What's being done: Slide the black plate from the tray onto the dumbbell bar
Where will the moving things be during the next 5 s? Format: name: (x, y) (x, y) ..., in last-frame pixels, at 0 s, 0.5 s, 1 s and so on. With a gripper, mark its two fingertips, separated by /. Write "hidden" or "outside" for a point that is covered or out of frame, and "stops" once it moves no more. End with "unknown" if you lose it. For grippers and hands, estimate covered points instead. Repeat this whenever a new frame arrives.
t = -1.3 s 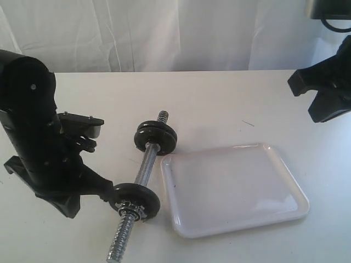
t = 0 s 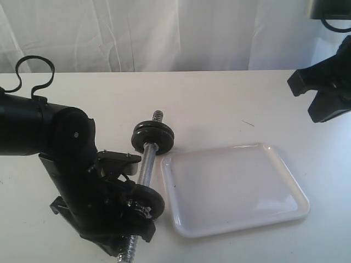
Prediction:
robot's left gripper: (115, 250)/(118, 250) (119, 250)/(121, 251) (92, 233)/(95, 234) (69, 105)/(72, 105) (7, 82)/(10, 83) outside outside outside outside outside outside
robot's right gripper: (313, 117)/(313, 117) (313, 117)/(313, 117) (313, 116)/(313, 116) (314, 128)/(314, 128) (328, 136)/(328, 136) stops

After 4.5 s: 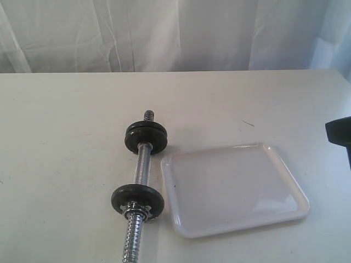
robot's right gripper: (327, 134)/(327, 134) (327, 134)/(327, 134) (327, 134)/(327, 134) (327, 134)/(327, 134) (346, 134)/(346, 134) outside outside outside stops

